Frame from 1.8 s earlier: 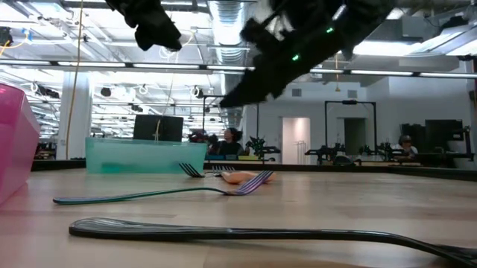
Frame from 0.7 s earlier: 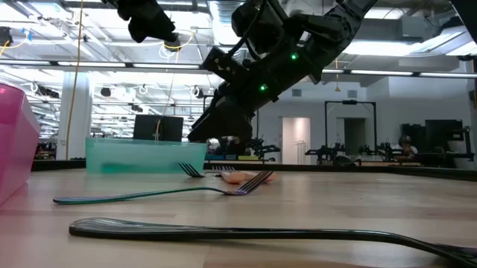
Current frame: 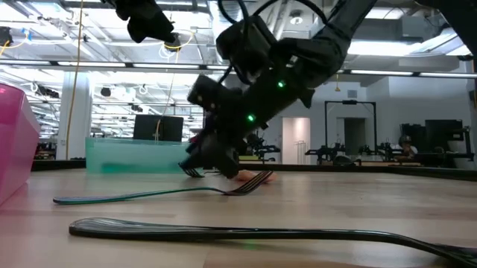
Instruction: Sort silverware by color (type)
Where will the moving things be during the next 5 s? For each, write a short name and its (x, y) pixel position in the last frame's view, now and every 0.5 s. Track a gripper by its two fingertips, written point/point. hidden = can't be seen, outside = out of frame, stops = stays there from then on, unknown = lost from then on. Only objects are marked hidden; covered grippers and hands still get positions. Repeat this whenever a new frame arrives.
dark metal fork: (204, 173) (204, 173) (204, 173) (202, 172) (202, 172) (202, 172) (202, 172) (203, 172) (199, 159) (188, 102) (178, 33)
robot's left gripper: (174, 41)/(172, 32) (173, 42)/(172, 32) (173, 42)/(173, 33) (173, 42)/(173, 34) (170, 50)/(170, 41) (171, 49)/(170, 40) (172, 49)/(171, 40) (172, 49)/(171, 40) (171, 49)/(171, 42) (170, 48)/(169, 40) (168, 10)/(162, 1)
robot's right gripper: (189, 166)/(194, 151) (191, 169)/(197, 159) (201, 174)/(202, 172) (200, 168)/(201, 167) (184, 157)/(189, 147) (176, 153)/(185, 141) (181, 169)/(190, 157) (192, 176)/(196, 172) (190, 167)/(192, 165) (168, 71)/(169, 71) outside

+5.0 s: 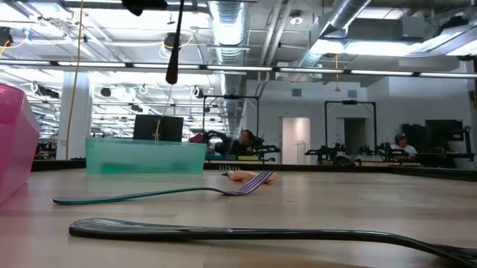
dark metal fork: (178, 33) (175, 29) (175, 30) (173, 31) (171, 31) (176, 50) (185, 46) (191, 32) (189, 34) (190, 38) (189, 40)
robot's left gripper: (168, 10)/(162, 1) outside (190, 6)/outside (196, 22)/(195, 22) (196, 23)/(196, 23) (196, 31)/(196, 31) (199, 22)/(199, 22) (204, 2)/(204, 2) outside (203, 4)/(203, 4) (203, 6)/(203, 6)
robot's right gripper: outside outside outside outside outside outside outside (211, 4)/(213, 14) (187, 12)/(190, 23) (191, 15)/(193, 26) (195, 23)/(200, 31)

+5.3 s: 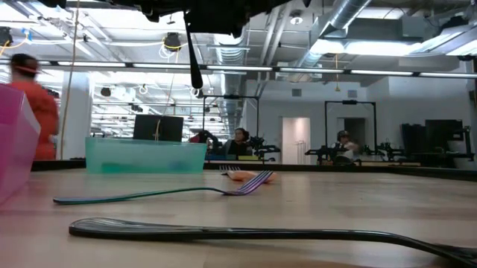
dark metal fork: (189, 39) (191, 34) (192, 29) (194, 26) (197, 24) (198, 19) (199, 12) (237, 8) (300, 5) (362, 3) hidden
robot's left gripper: (203, 4)/(203, 4) outside outside (202, 0)/outside outside outside outside outside outside outside outside
robot's right gripper: (189, 19)/(194, 29) (187, 12)/(190, 20) (189, 18)/(189, 19) (192, 12)/(192, 12) (195, 12)/(195, 12) (194, 9)/(195, 12) (209, 23)/(211, 34) (265, 58)/(262, 64) (305, 16)/(305, 22) (316, 8)/(318, 16) (321, 12)/(322, 20)

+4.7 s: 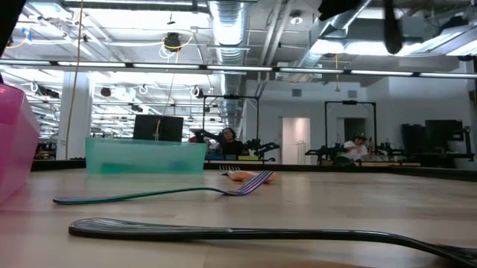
robot's right gripper: (319, 11)/(321, 19) (320, 12)/(322, 21) (324, 10)/(325, 20) (323, 7)/(324, 18) (322, 6)/(323, 17) (321, 2)/(321, 14) stops

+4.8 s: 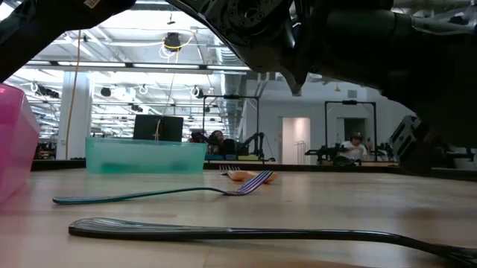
robot's left gripper: outside outside outside outside outside outside outside (137, 24)/(130, 19) (142, 30)/(136, 24) (145, 28)/(139, 22) (147, 23)/(143, 17)
robot's right gripper: outside/(321, 11) outside/(322, 11) outside/(321, 11) outside/(321, 11) outside/(322, 11) (325, 3)/(324, 13) (306, 25)/(305, 33) (263, 114)/(271, 116) (241, 148)/(255, 149) (243, 160)/(259, 159) (246, 166)/(262, 165)

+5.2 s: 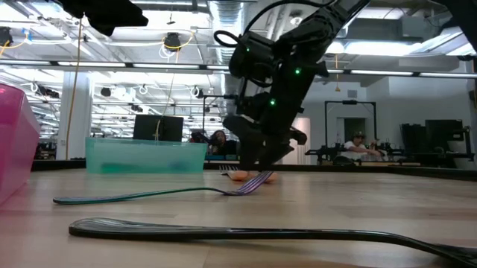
orange-handled fork: (255, 176) (268, 176) (262, 150) (244, 107) (226, 63) (210, 43) (195, 29) (180, 14) (186, 136) (192, 179) (192, 179)
robot's left gripper: (147, 23)/(143, 17) (148, 24)/(144, 18) (148, 25)/(145, 19) (149, 24)/(146, 17) (158, 10)/(156, 1) (171, 20)/(169, 9) (185, 14)/outside (203, 12)/outside (202, 6)/(201, 6) (201, 16)/(201, 15) (201, 27)/(201, 19)
robot's right gripper: (247, 170)/(263, 169) (252, 173)/(266, 171) (259, 169)/(259, 169) (253, 158)/(253, 158) (227, 68)/(227, 68) outside outside outside outside (213, 44)/(215, 51) (222, 129)/(231, 127)

